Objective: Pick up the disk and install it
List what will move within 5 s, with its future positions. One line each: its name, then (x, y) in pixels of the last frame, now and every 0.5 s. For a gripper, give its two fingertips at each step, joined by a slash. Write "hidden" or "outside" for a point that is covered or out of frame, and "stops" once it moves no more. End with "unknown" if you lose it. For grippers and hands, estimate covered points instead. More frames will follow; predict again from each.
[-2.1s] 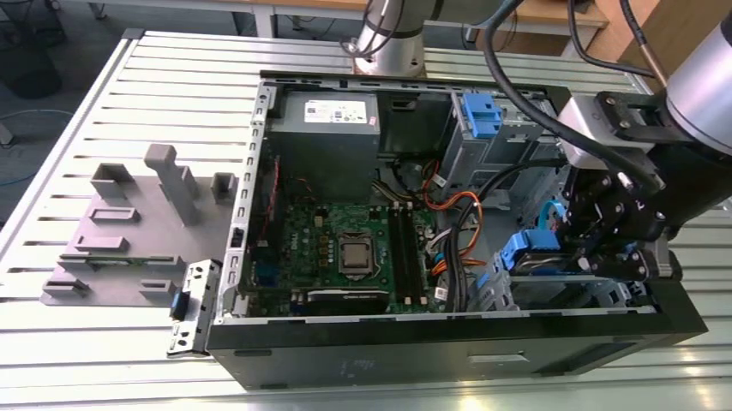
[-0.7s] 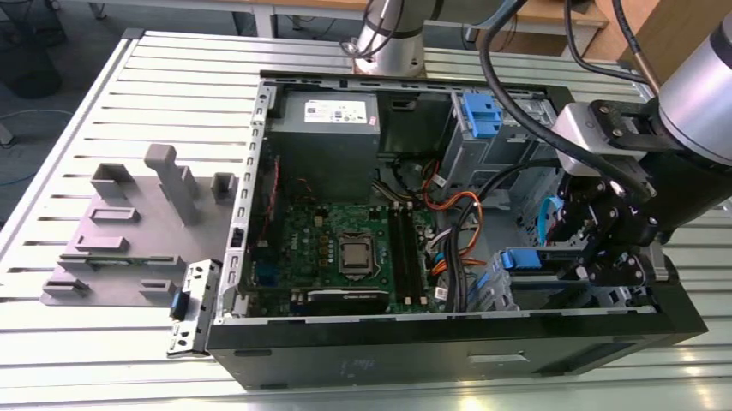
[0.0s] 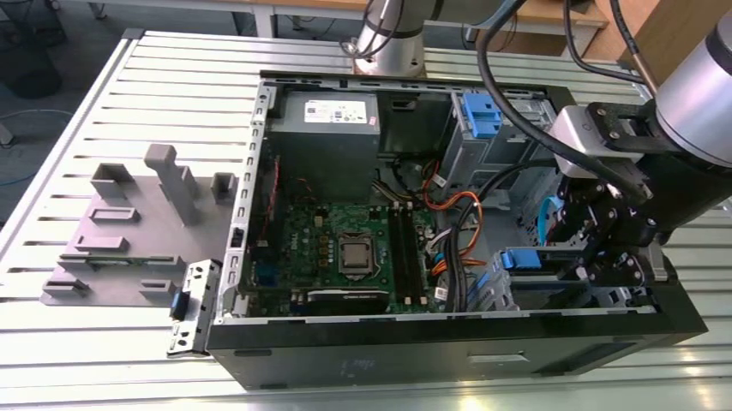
black robot gripper: (548, 237)/(562, 279) (549, 236)/(563, 276) (550, 235)/(564, 275) (550, 235)/(564, 275) (551, 235)/(565, 275) (553, 232)/(568, 272) (557, 226)/(572, 266) (560, 222)/(575, 262) (562, 214)/(576, 254) stops

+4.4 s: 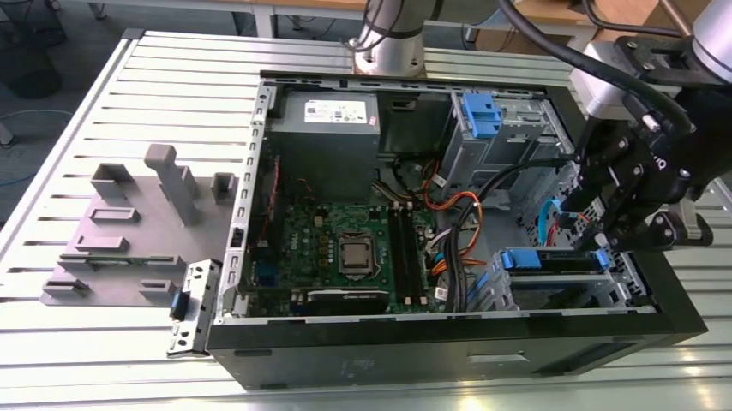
black robot gripper: (563, 207)/(576, 247) (560, 209)/(574, 249) (558, 212)/(572, 251) (555, 215)/(569, 254) (554, 217)/(567, 256) (554, 217)/(567, 256) (554, 216)/(569, 255) (554, 216)/(568, 255) (551, 217)/(565, 256) stops

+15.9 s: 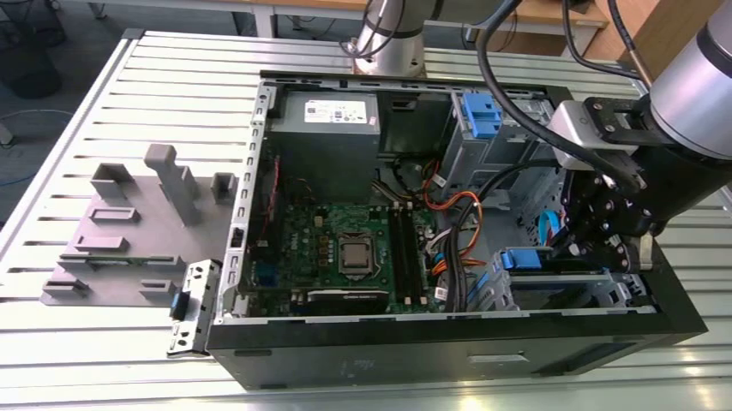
black robot gripper: (550, 244)/(552, 250) (550, 245)/(552, 250) (550, 245)/(552, 251) (549, 245)/(551, 251) (550, 244)/(553, 250) (554, 240)/(556, 246) (557, 237)/(559, 242) (560, 233)/(563, 239) (563, 233)/(565, 239) (567, 233)/(569, 239) (570, 233)/(572, 239)

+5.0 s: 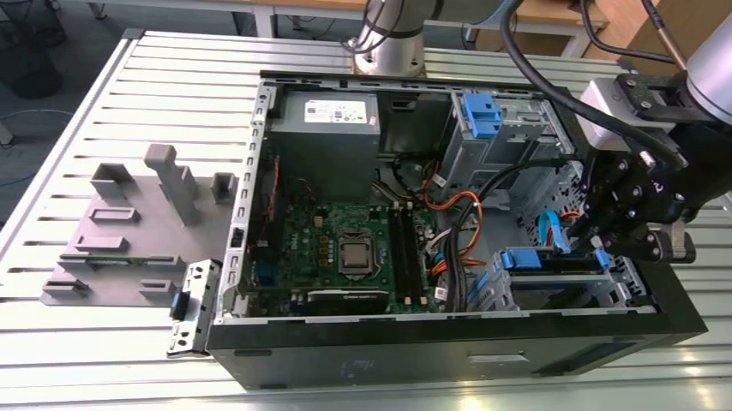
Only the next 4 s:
black robot gripper: (570, 233)/(572, 239) (570, 233)/(572, 239) (571, 233)/(573, 238) (572, 232)/(575, 237) (574, 231)/(576, 237) (574, 231)/(576, 236) (572, 225)/(579, 244) (570, 219)/(580, 247) (567, 214)/(577, 243)

